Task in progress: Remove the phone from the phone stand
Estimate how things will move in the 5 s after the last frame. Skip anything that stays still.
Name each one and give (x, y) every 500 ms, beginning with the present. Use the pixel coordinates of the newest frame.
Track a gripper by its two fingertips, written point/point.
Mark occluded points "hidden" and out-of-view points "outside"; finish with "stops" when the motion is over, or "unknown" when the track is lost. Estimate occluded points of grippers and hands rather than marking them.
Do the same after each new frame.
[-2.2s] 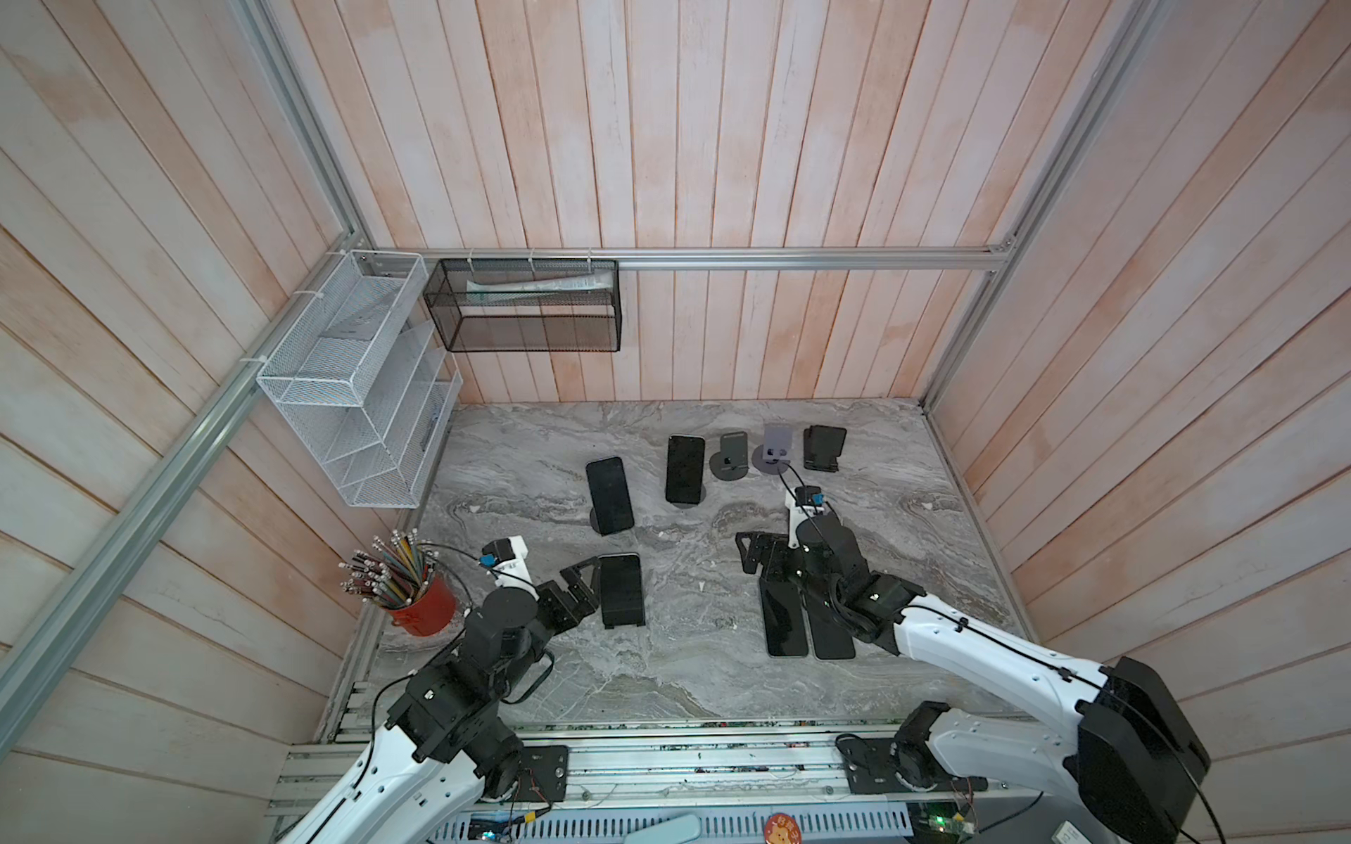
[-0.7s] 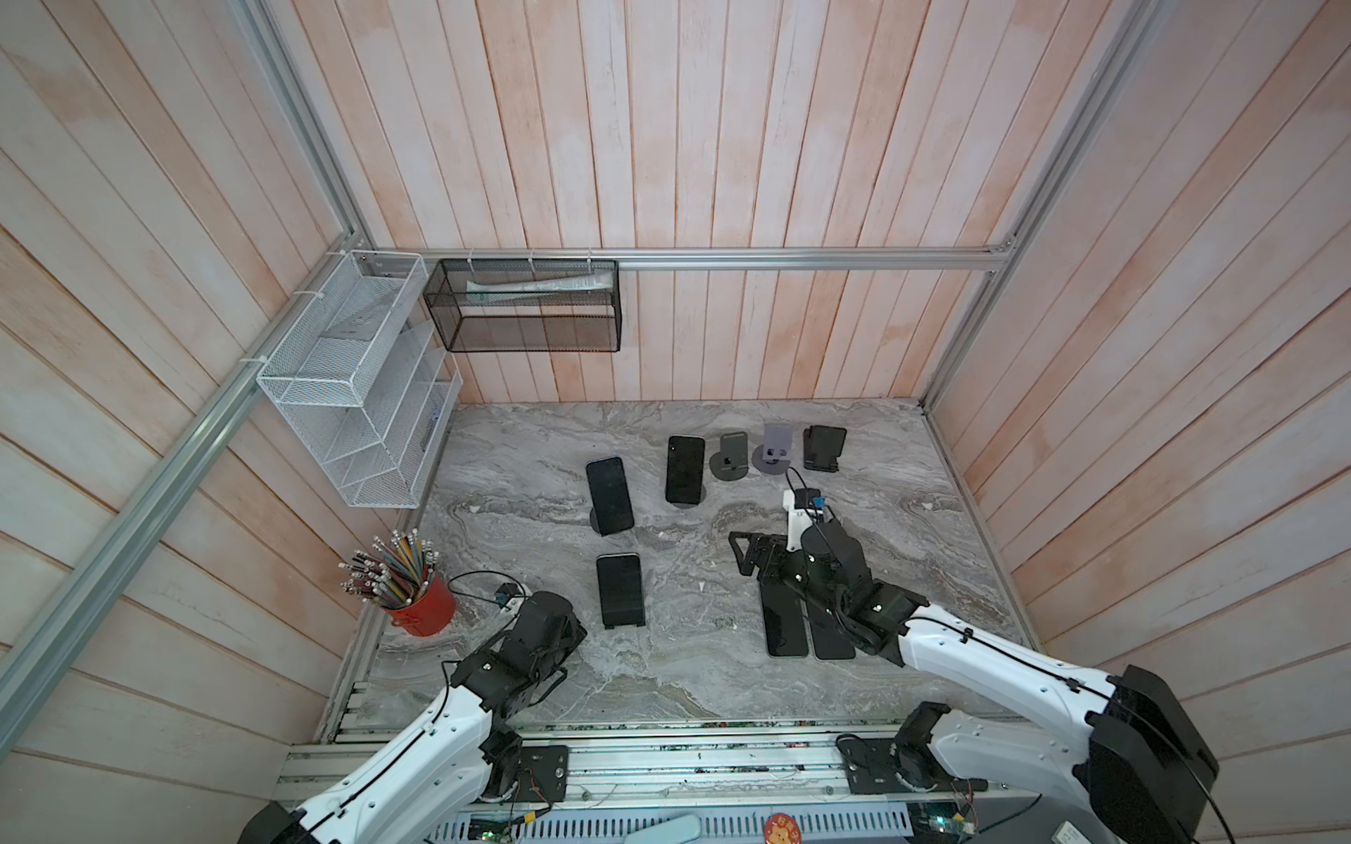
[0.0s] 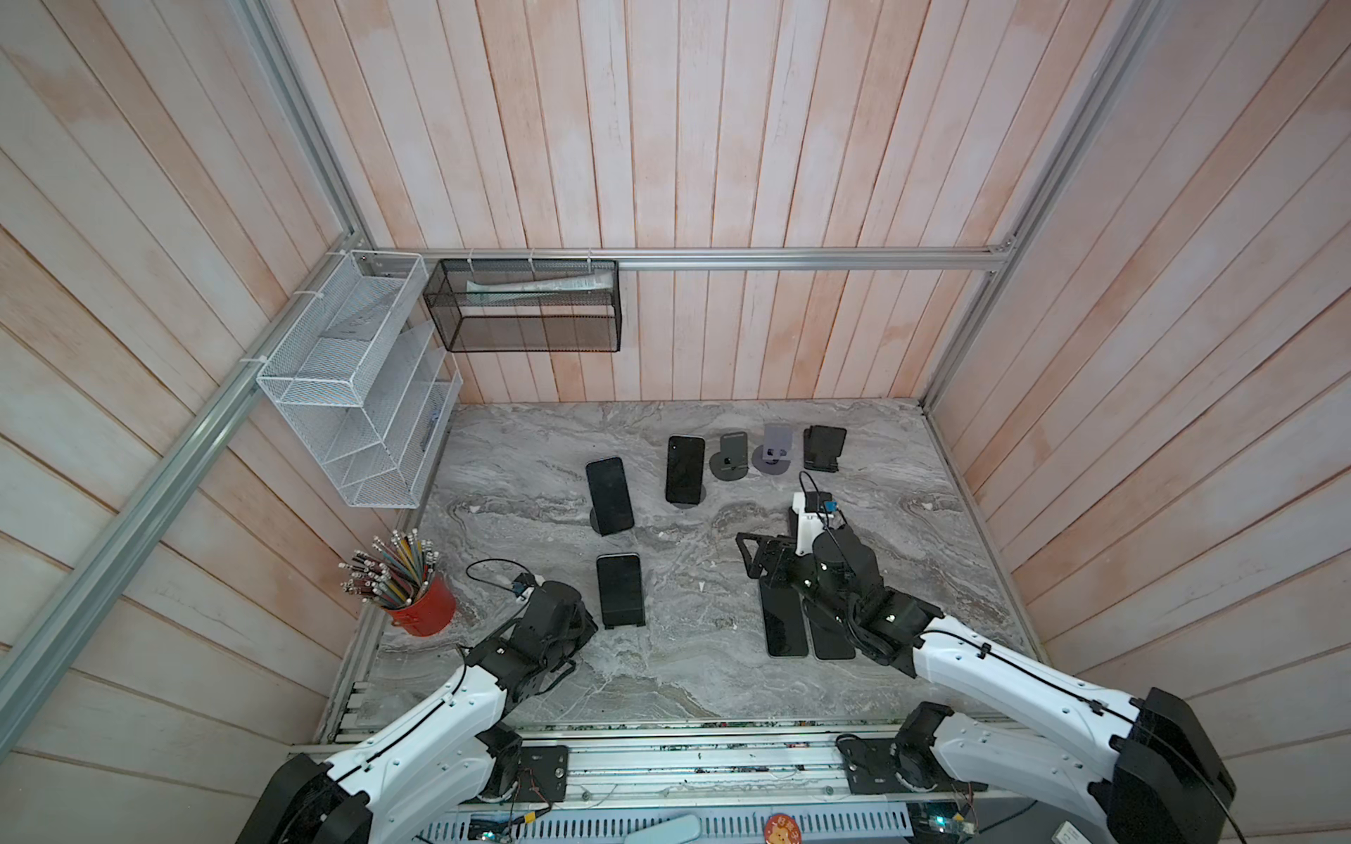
robot's left gripper: (585, 619)/(586, 618) (587, 622)/(588, 621) (595, 622)/(595, 622) (602, 624)/(602, 623) (606, 627)/(607, 626) (613, 626)/(614, 625) (618, 623)/(619, 623) (598, 629)/(601, 626) (555, 603)/(597, 572) (532, 597)/(575, 565) (529, 596)/(572, 564)
robot's right gripper: (739, 536)/(776, 539) (741, 536)/(778, 540) (742, 537)/(780, 540) (744, 540)/(781, 543) (743, 541)/(780, 544) (741, 540)/(779, 544) (741, 541)/(779, 544) (722, 519)/(764, 518) (625, 539)/(674, 525) (606, 548)/(659, 537) (603, 553)/(654, 543)

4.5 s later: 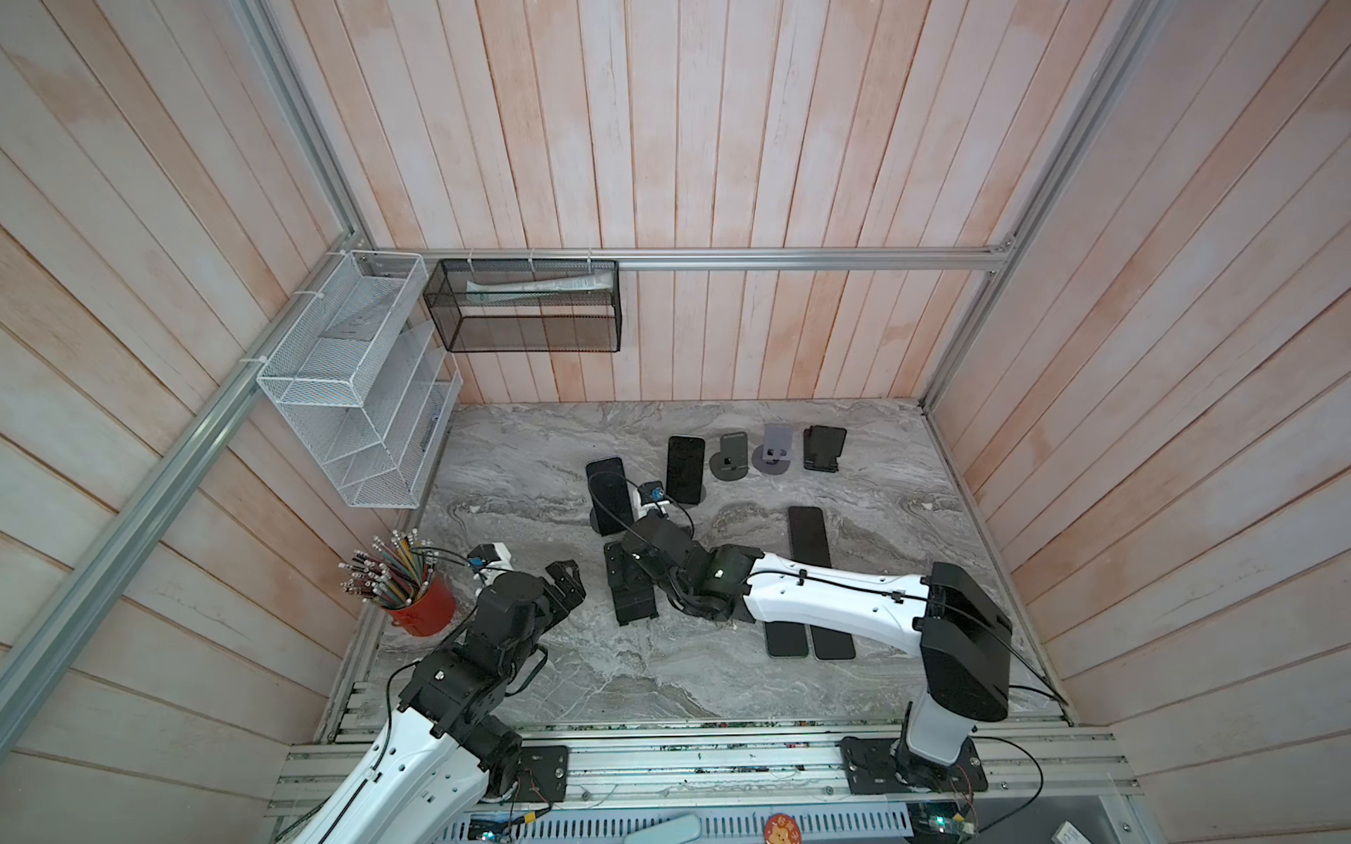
black phone: (631, 584) (631, 584) (631, 584) (631, 584) (635, 578) (667, 555) (734, 525) (763, 519) (768, 519) (770, 525) (768, 534)
robot's left gripper: (532, 597)/(575, 565) (529, 596)/(572, 564) (530, 597)/(572, 565) (532, 596)/(573, 564) (536, 593)/(578, 563) (552, 583)/(591, 554) (564, 580)/(602, 553) (577, 577)/(615, 552) stops
robot's right gripper: (606, 548)/(659, 537) (603, 553)/(654, 543) (603, 557)/(646, 549) (602, 558)/(642, 549) (603, 555)/(644, 544) (635, 532)/(677, 522) (725, 490)/(766, 489) (748, 493)/(785, 490) stops

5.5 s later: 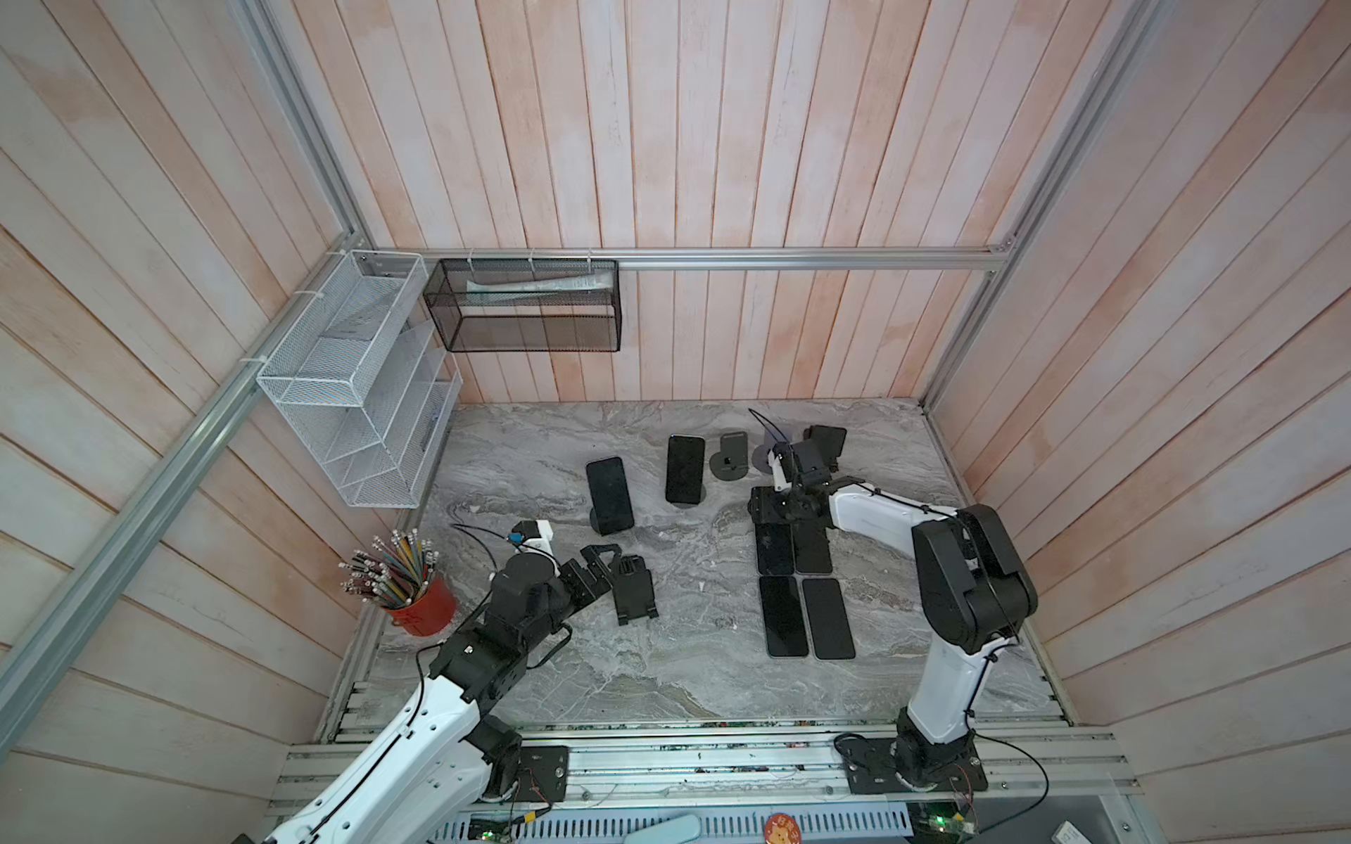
robot's left gripper: (583, 573)/(619, 549) (583, 576)/(618, 552) (583, 578)/(619, 553) (583, 578)/(619, 553) (583, 578)/(619, 553) (582, 579)/(617, 554) (607, 605)/(653, 590) (605, 603)/(658, 587) (615, 588)/(664, 578) (611, 578)/(647, 570) (592, 576)/(629, 566)
robot's right gripper: (749, 508)/(782, 508) (747, 509)/(779, 510) (745, 511)/(776, 512) (744, 509)/(776, 510) (746, 511)/(780, 511) (746, 491)/(782, 491) (741, 514)/(784, 514) (755, 524)/(803, 525) stops

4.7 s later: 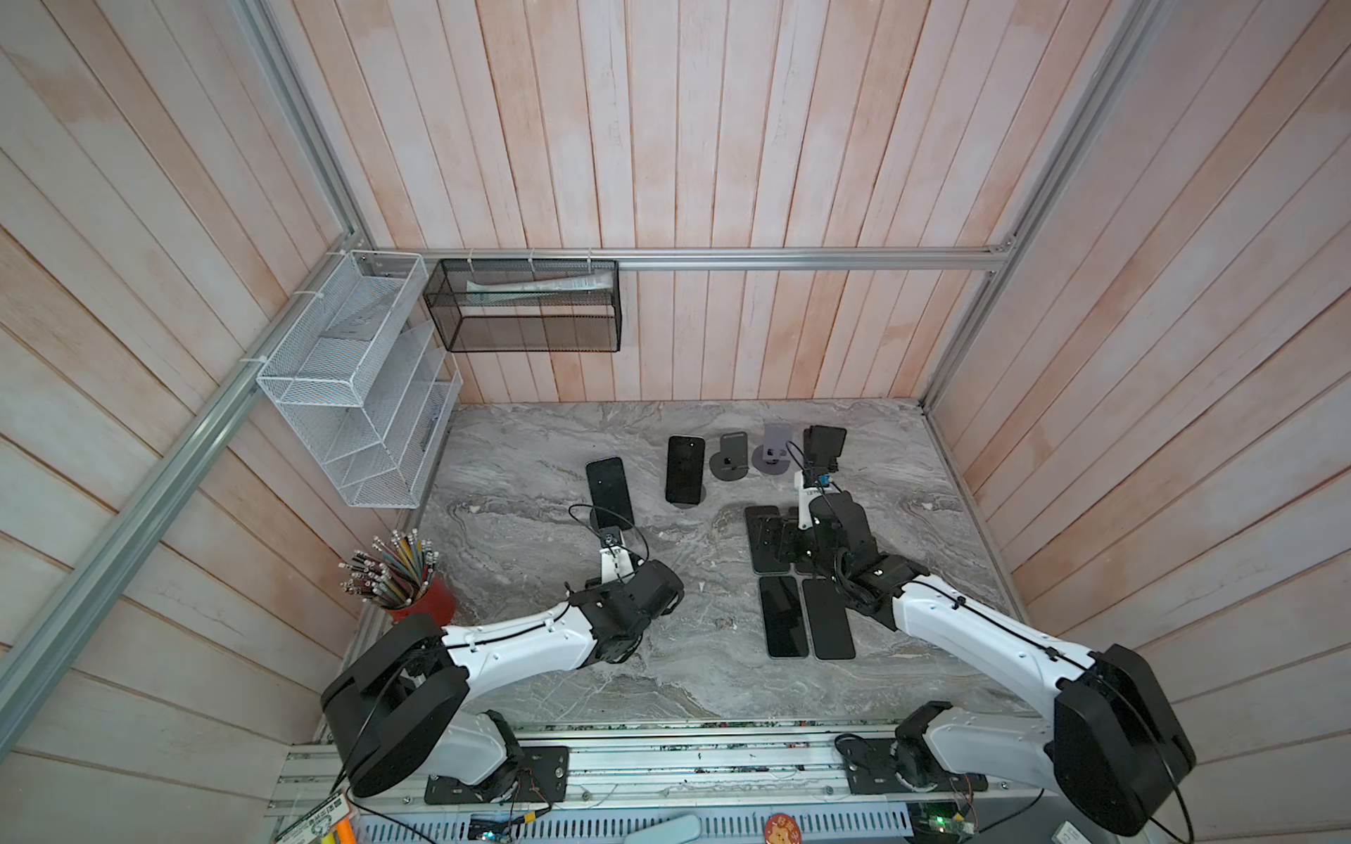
robot's left gripper: (607, 580)/(644, 572) (563, 576)/(599, 561) (508, 560)/(541, 538) (513, 512)/(544, 492) (513, 520)/(546, 499) (503, 506)/(547, 475) (541, 556)/(582, 531) (567, 559)/(603, 538) (567, 553)/(602, 534) stops
robot's right gripper: (753, 520)/(800, 520) (751, 517)/(796, 517) (747, 512)/(790, 511) (753, 516)/(796, 516) (756, 515)/(799, 515) (757, 520)/(801, 521) (762, 526)/(805, 530) (765, 522)/(809, 528) (721, 461)/(770, 467) (687, 424)/(734, 430) (661, 419)/(710, 421)

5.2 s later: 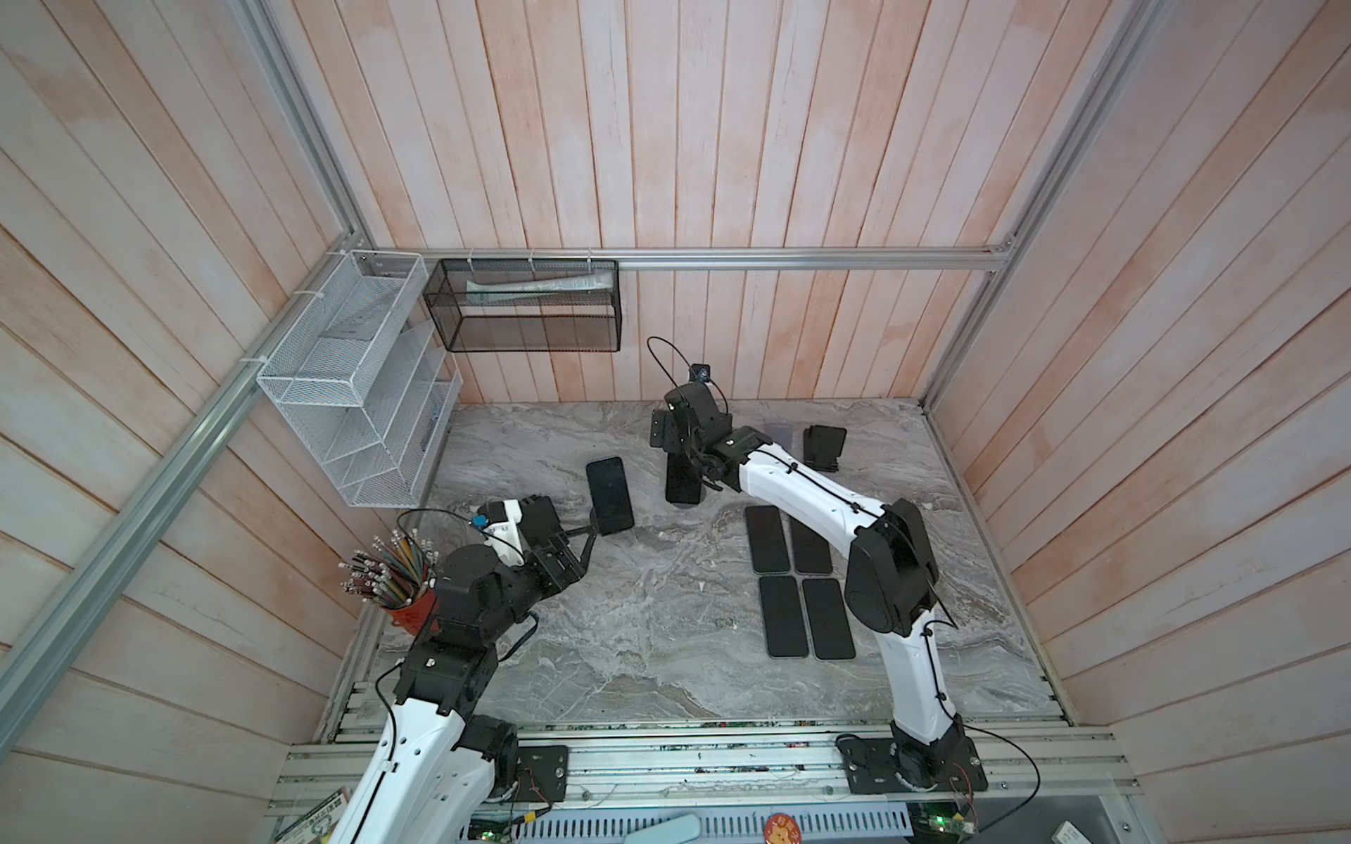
black phone: (684, 471) (684, 471) (684, 471) (684, 471) (684, 471) (683, 472) (682, 470) (684, 466) (689, 464) (699, 469) (716, 495)
robot's right gripper: (658, 419)/(707, 422) (660, 427)/(708, 430) (663, 430)/(707, 434) (665, 435)/(708, 438) (666, 439)/(704, 442) (664, 441)/(699, 442) (663, 443)/(699, 443) (664, 440)/(700, 439) (668, 434)/(705, 432) (680, 444)/(718, 441) (699, 468)/(737, 466)

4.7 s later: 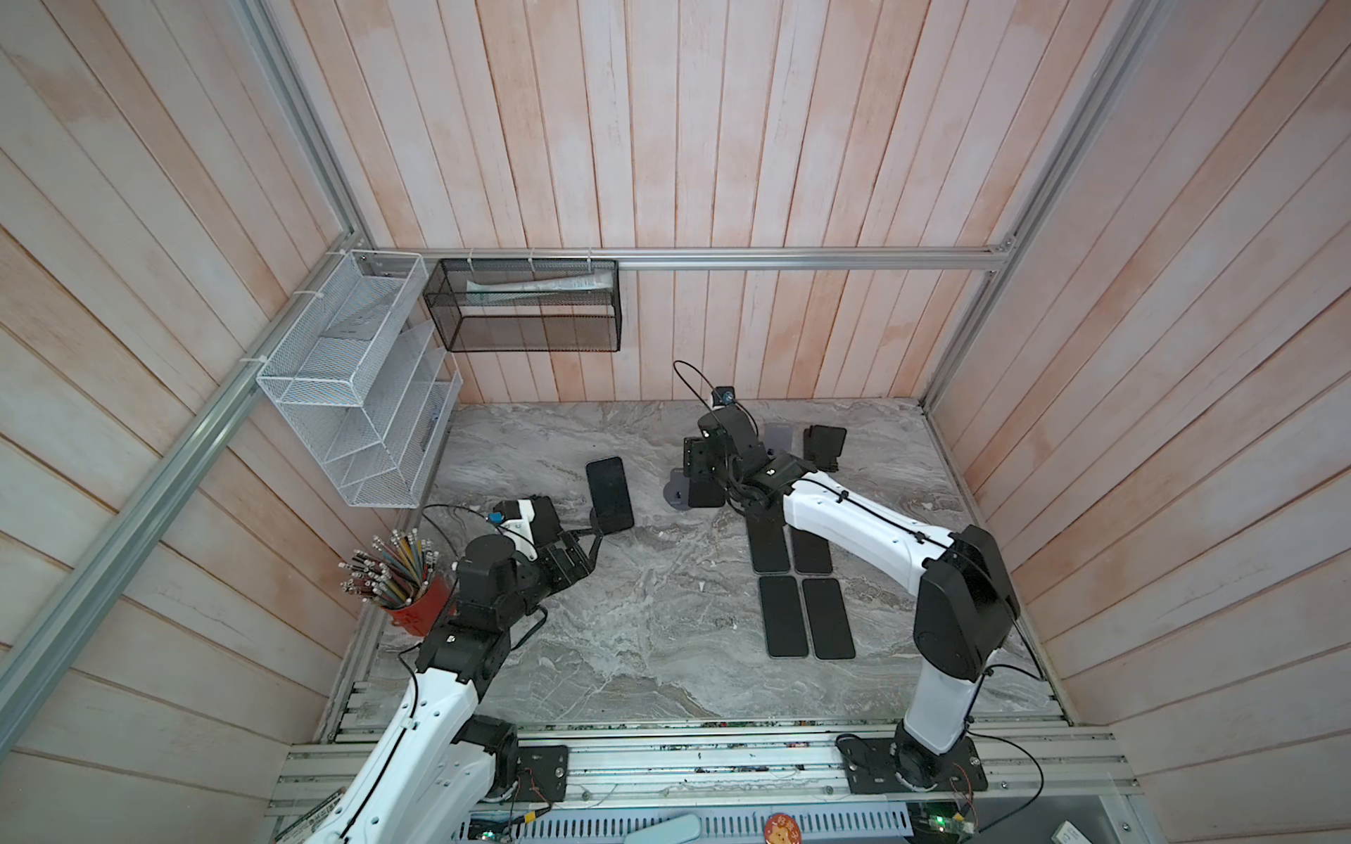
black phone: (705, 475) (724, 509) (716, 538) (718, 556) stops
robot's left gripper: (565, 551)/(601, 533) (572, 553)/(605, 534) (580, 567)/(610, 545) (581, 572)/(610, 549) (581, 573)/(611, 550) (581, 574)/(611, 551) (582, 576)/(612, 552) (582, 574)/(613, 550) (573, 572)/(605, 549) (568, 587)/(601, 563) (570, 601)/(601, 576)
robot's right gripper: (687, 446)/(725, 444) (705, 481)/(743, 478) (693, 510)/(730, 505) (695, 526)/(730, 522) (706, 526)/(739, 524) (705, 530)/(737, 529) (704, 524)/(738, 524) (703, 521)/(739, 521) (705, 487)/(743, 488) (667, 485)/(709, 479) (619, 470)/(666, 461)

